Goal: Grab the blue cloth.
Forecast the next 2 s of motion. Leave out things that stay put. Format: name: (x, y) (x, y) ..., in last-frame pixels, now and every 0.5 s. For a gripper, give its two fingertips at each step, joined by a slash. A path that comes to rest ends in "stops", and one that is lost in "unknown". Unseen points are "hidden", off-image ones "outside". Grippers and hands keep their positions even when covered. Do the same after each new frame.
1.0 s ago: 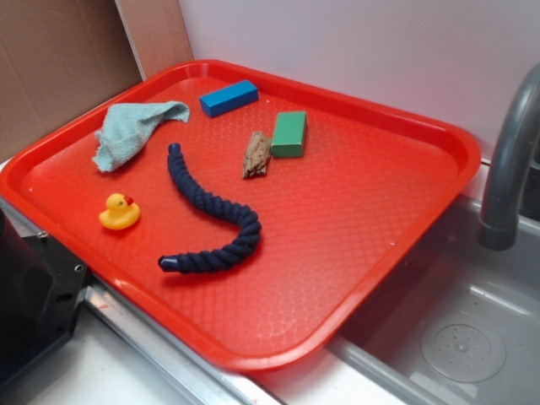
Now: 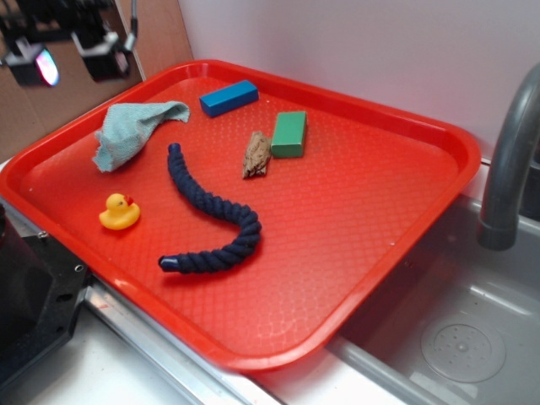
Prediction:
light blue cloth: (132, 129) (133, 133) (135, 137) (152, 143) (119, 124)
black robot gripper: (46, 85)/(96, 81) (77, 141)/(122, 133) (105, 145)/(150, 139) (142, 149)/(164, 145) (107, 121)/(114, 121)

